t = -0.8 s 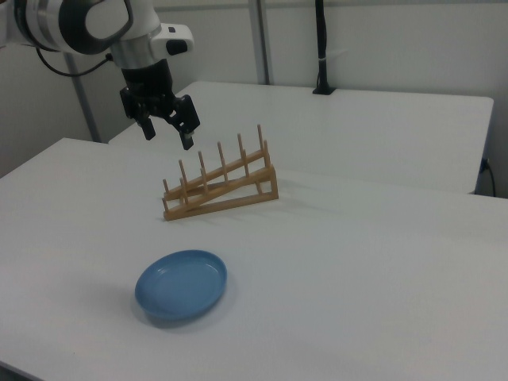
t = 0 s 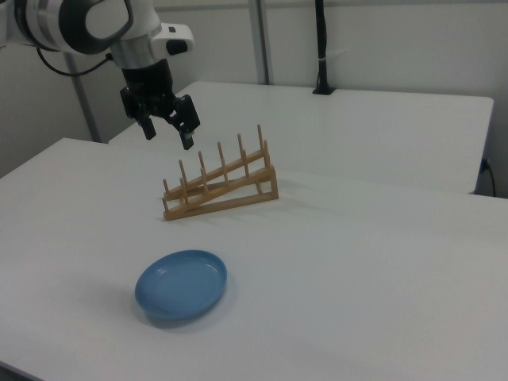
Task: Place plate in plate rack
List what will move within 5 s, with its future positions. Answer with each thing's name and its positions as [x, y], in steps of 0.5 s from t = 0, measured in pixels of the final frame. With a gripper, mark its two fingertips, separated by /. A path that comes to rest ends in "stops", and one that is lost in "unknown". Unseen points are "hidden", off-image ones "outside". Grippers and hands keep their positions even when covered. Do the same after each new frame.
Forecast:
blue plate: [181, 285] [181, 285] [181, 285] [181, 285] [182, 283] [188, 270] [203, 231] [218, 193] [248, 130] [253, 108] [254, 104]
gripper: [190, 148]/[155, 139] [209, 169]/[165, 170] [237, 225]/[198, 224] [241, 260]/[209, 260] [239, 280]/[221, 279] [232, 278]/[229, 278] [237, 258]/[235, 258] [257, 179]/[254, 179] [276, 112]/[275, 112] [267, 96]/[265, 97] [265, 92]/[265, 92]

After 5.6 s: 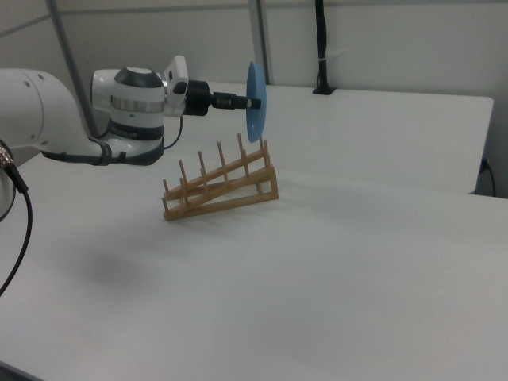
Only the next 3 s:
blue plate: [256, 102] [255, 115] [255, 128] [255, 136] stops
gripper: [260, 104]/[259, 104] [260, 107]/[259, 107] [259, 120]/[258, 120] [263, 120]/[255, 122] [246, 104]/[233, 97] [205, 123]/[195, 111] [161, 138]/[149, 124]

